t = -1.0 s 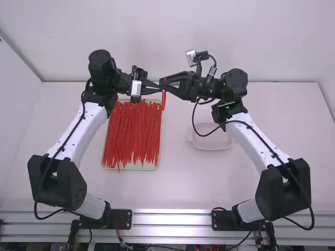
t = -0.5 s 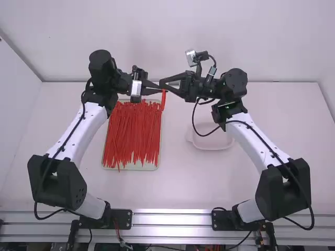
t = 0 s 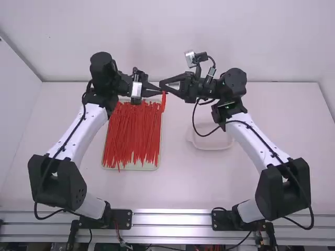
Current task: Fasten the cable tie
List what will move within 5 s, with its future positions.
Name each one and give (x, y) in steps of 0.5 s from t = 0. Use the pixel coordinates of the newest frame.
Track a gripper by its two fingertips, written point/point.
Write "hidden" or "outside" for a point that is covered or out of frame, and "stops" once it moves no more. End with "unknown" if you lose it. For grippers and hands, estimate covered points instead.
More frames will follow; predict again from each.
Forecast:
red cable tie: (164, 99) (164, 102) (164, 105) (164, 107) (165, 108) (167, 104) (166, 95) (164, 89) stops
robot's left gripper: (168, 92)/(168, 92) (168, 98)/(168, 98) (168, 108)/(168, 108) (167, 122)/(167, 122) (167, 125)/(167, 125) (167, 126)/(167, 126) (167, 119)/(167, 119) (167, 111)/(167, 111) (167, 112)/(167, 112) (168, 113)/(168, 113) (168, 109)/(168, 113)
robot's right gripper: (160, 83)/(160, 83) (160, 84)/(160, 84) (160, 85)/(160, 85) (161, 85)/(161, 85) (163, 84)/(163, 84) (172, 80)/(173, 74) (200, 78)/(204, 75) (182, 93)/(186, 88) (164, 103)/(168, 96) (161, 105)/(162, 100) (160, 103)/(160, 103)

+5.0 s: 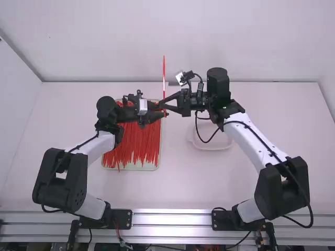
red cable tie: (164, 87) (187, 84) (198, 94) (210, 113) (217, 119) (215, 130) (215, 134) stops
robot's left gripper: (168, 109)/(168, 113) (166, 100)/(170, 120) (161, 109)/(168, 124) (149, 113)/(159, 125) (149, 113)/(157, 125) (150, 115)/(158, 127) (147, 111)/(156, 123) (141, 125)/(153, 130) (139, 124)/(150, 131) (131, 136)/(140, 140) (122, 152)/(126, 153)
robot's right gripper: (160, 103)/(160, 103) (179, 98)/(179, 98) (194, 105)/(194, 105) (205, 121)/(205, 121) (213, 125)/(213, 125) (209, 124)/(220, 126) (211, 122)/(226, 124) (207, 131)/(227, 133) (214, 130)/(233, 132) (236, 133)/(249, 134) (236, 148)/(240, 148)

